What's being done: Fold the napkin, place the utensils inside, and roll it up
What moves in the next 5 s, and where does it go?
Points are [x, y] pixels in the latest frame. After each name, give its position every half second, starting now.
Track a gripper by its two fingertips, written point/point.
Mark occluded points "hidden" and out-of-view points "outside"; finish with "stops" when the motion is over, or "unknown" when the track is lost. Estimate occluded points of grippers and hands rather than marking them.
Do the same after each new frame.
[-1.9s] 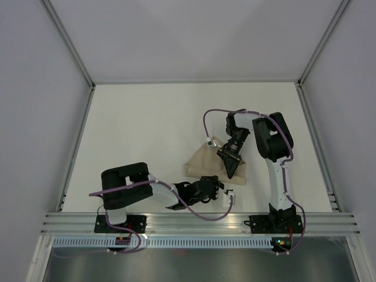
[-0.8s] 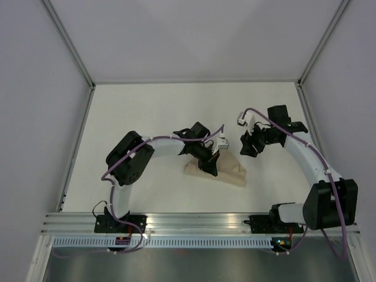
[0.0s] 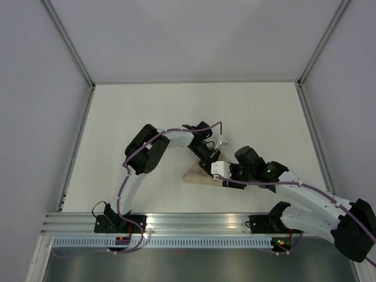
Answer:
beige napkin: [214, 172] [213, 172] [211, 171] [211, 169] [210, 168] [210, 166] [210, 164] [211, 163] [211, 164] [214, 169] [214, 171]
robot's left gripper: [217, 179]/[217, 179] [216, 178]/[216, 178] [213, 175]/[214, 175] [199, 134]/[201, 135] [178, 127]/[186, 130] [201, 152]/[210, 163] [213, 165]/[217, 180] [214, 165]/[216, 177] [217, 171]/[217, 171] stops
robot's right gripper: [229, 184]/[229, 174] [225, 190]/[224, 180] [221, 180]/[221, 178] [222, 181]/[222, 179] [222, 176]/[221, 174] [221, 173]/[221, 172] [221, 173]/[221, 173] [221, 173]/[221, 172] [222, 153]/[224, 148] [241, 142]/[246, 134] [231, 177]/[232, 166]

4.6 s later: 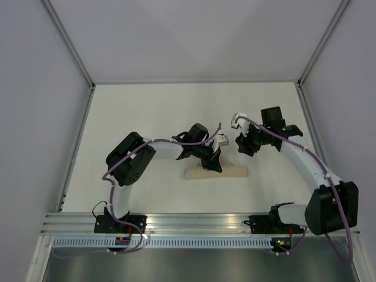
robot's left gripper: [221, 171]/[221, 171] [219, 171]/[219, 171] [217, 173]/[218, 173] [210, 160]/[213, 162] [181, 127]/[188, 131] [192, 148]/[200, 156] [213, 160]/[218, 173] [211, 166]/[215, 179] [211, 167]/[212, 168] [215, 171]/[215, 172] [215, 173]/[216, 174]
robot's right gripper: [238, 150]/[243, 141] [230, 181]/[230, 169] [226, 179]/[226, 172] [224, 174]/[224, 171] [225, 170]/[225, 167] [224, 169]/[224, 167] [226, 174]/[225, 173] [226, 175]/[225, 172] [227, 157]/[227, 153] [234, 157]/[235, 147] [227, 175]/[228, 163]

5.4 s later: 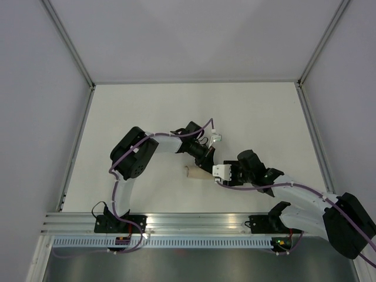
beige napkin: [216, 173] [213, 171] [208, 160] [210, 143] [208, 130] [208, 126] [208, 127] stops
robot's left gripper: [215, 174]/[215, 174] [212, 170]/[215, 173] [180, 124]/[188, 124] [176, 122]/[184, 122] [177, 128]/[185, 128] [189, 136]/[197, 134] [195, 129]/[202, 127] [197, 126]/[204, 124] [200, 123]/[207, 120] [199, 121]/[208, 119] [169, 116]/[185, 115]
robot's right gripper: [228, 177]/[228, 166] [226, 174]/[226, 169] [221, 167]/[222, 163] [216, 154]/[219, 152] [210, 139]/[213, 139] [208, 135]/[211, 136] [207, 135]/[214, 137] [213, 133]/[220, 135] [207, 141]/[213, 141] [208, 137]/[216, 138] [256, 101]/[272, 101]

